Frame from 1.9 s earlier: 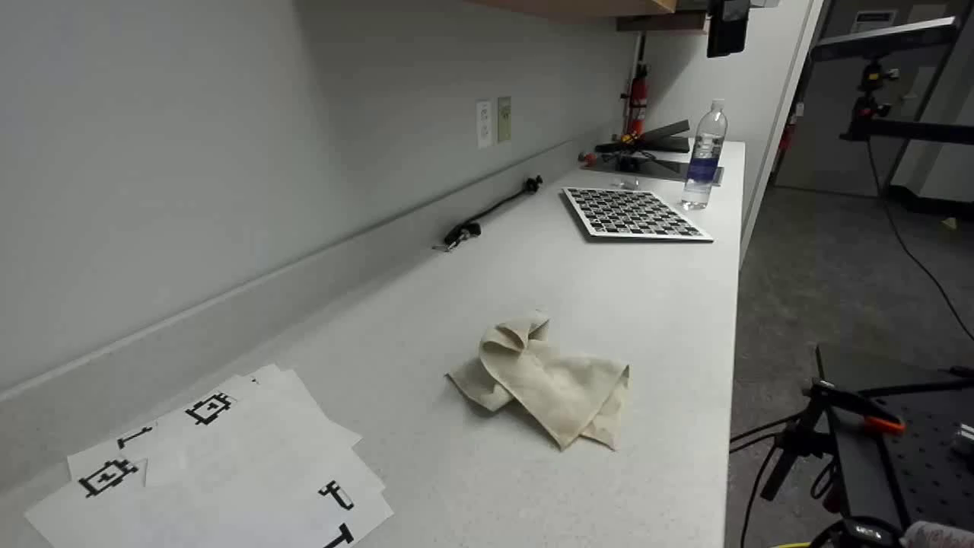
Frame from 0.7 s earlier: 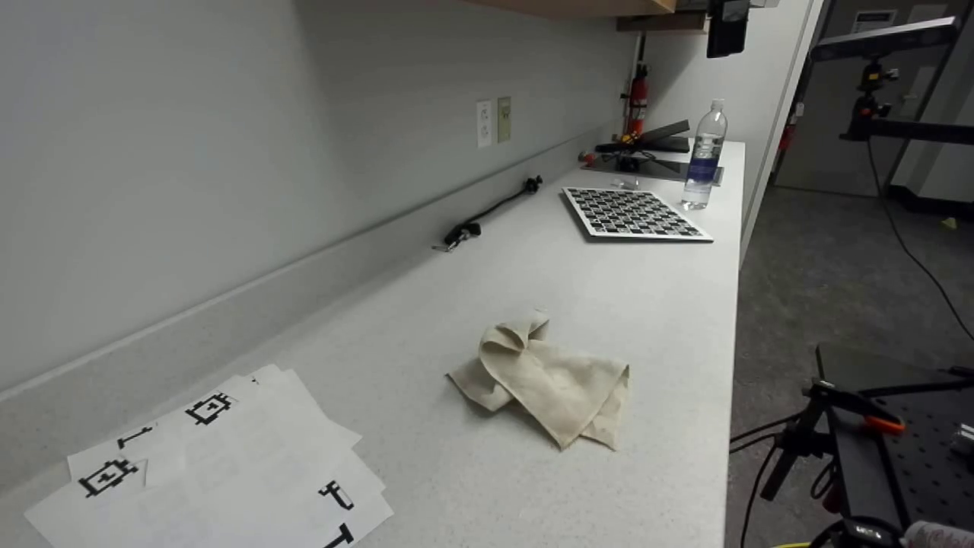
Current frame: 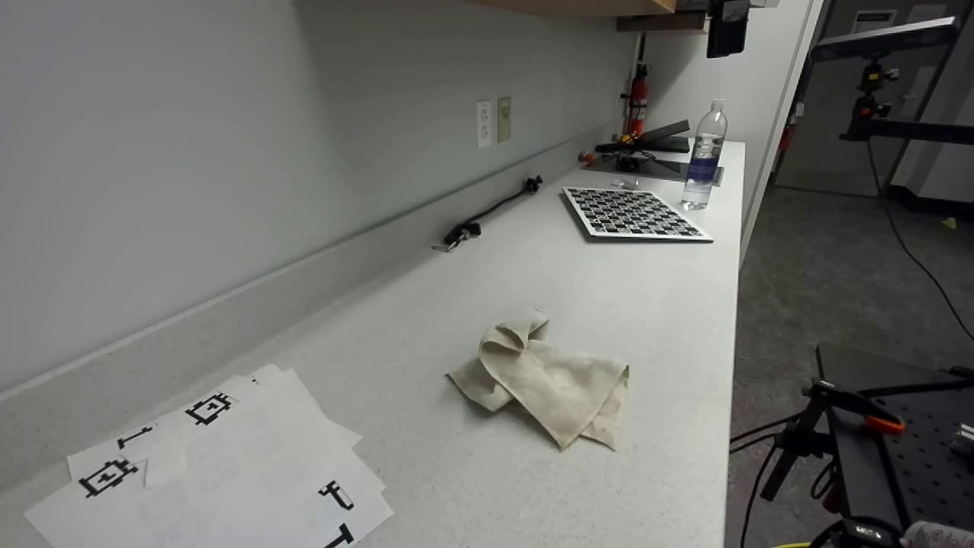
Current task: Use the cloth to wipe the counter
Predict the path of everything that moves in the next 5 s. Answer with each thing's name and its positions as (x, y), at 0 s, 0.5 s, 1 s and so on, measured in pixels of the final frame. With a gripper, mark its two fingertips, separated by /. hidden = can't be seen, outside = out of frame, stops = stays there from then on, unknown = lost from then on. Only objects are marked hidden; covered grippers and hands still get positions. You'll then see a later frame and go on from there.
gripper: (719, 55)/(727, 54) (718, 59)/(727, 60) (728, 104)/(739, 113) (706, 174)/(715, 194) (654, 226)/(657, 258) (602, 254)/(596, 292) (564, 275)/(552, 314) (561, 284)/(550, 325) (557, 291)/(545, 332) (525, 327)/(511, 369) (515, 357)/(504, 394)

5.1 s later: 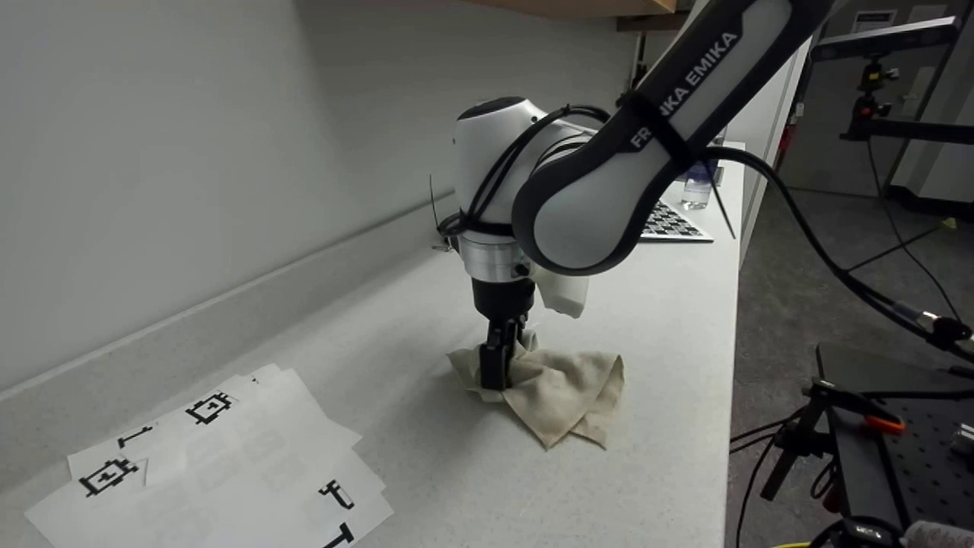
beige cloth: (543, 387) (543, 371) (545, 349) (544, 322) (541, 300) (534, 319) (516, 330) (497, 358) (527, 321) (527, 321) (519, 326)
gripper: (514, 358)/(504, 392) (513, 356)/(509, 365) (518, 336)/(514, 342) (517, 292)/(513, 297) (522, 272)/(517, 276) (515, 308)/(510, 313) (492, 325)/(487, 329) (463, 357)/(458, 361) (509, 312)/(504, 316) (521, 303)/(516, 307) (474, 334)/(470, 339)

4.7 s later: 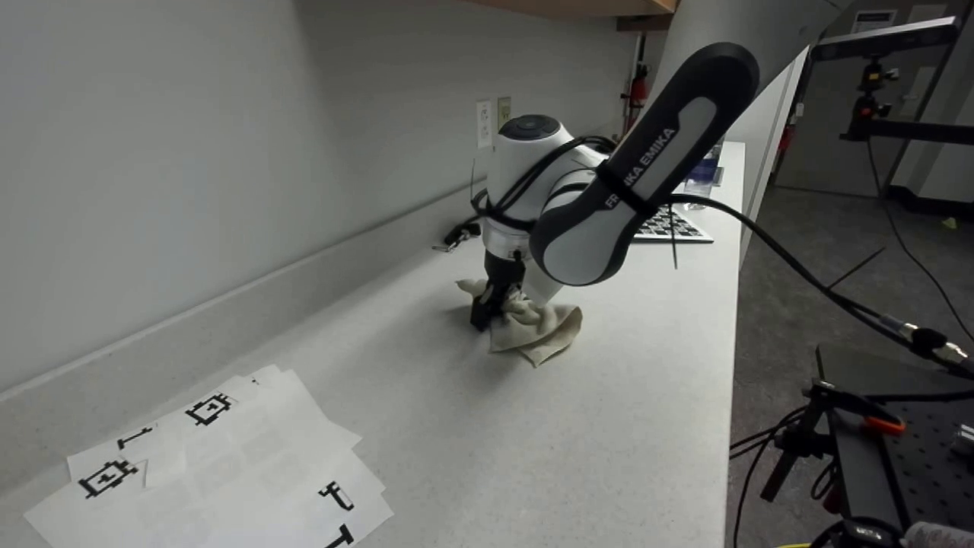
beige cloth: (527, 321) (513, 330) (509, 337) (517, 342) (526, 347) (521, 365) (511, 387) (515, 386) (524, 376) (488, 433) (481, 443)
gripper: (502, 315)/(497, 320) (467, 339)/(462, 345) (500, 315)/(495, 320) (537, 299)/(532, 303) (515, 323)/(510, 327) (474, 376)/(469, 382) (461, 381)/(457, 388) (478, 369)/(475, 378) (481, 366)/(479, 375) (486, 349)/(478, 388) (511, 330)/(503, 384)

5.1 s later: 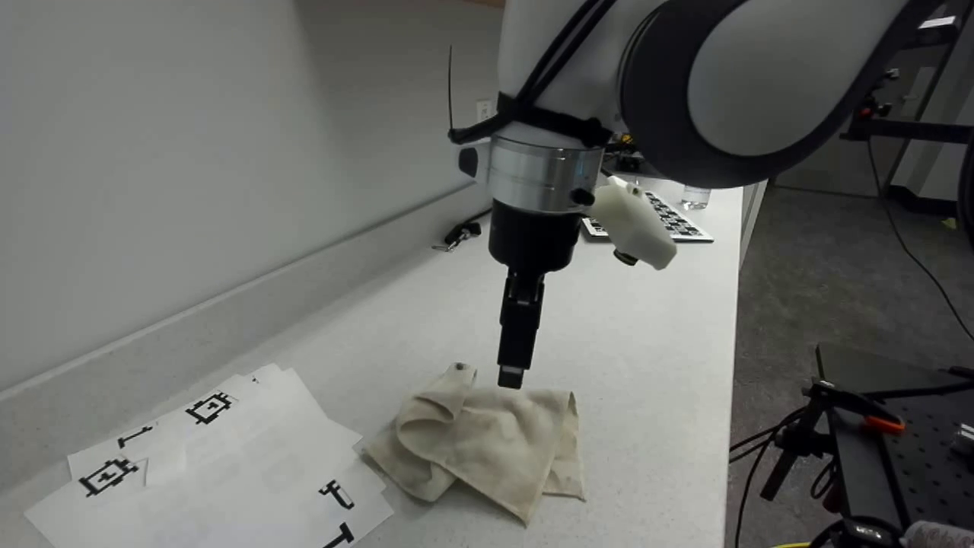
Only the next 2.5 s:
gripper: (516, 328)/(509, 382) (558, 316)/(550, 366) (576, 294)/(557, 337) stops

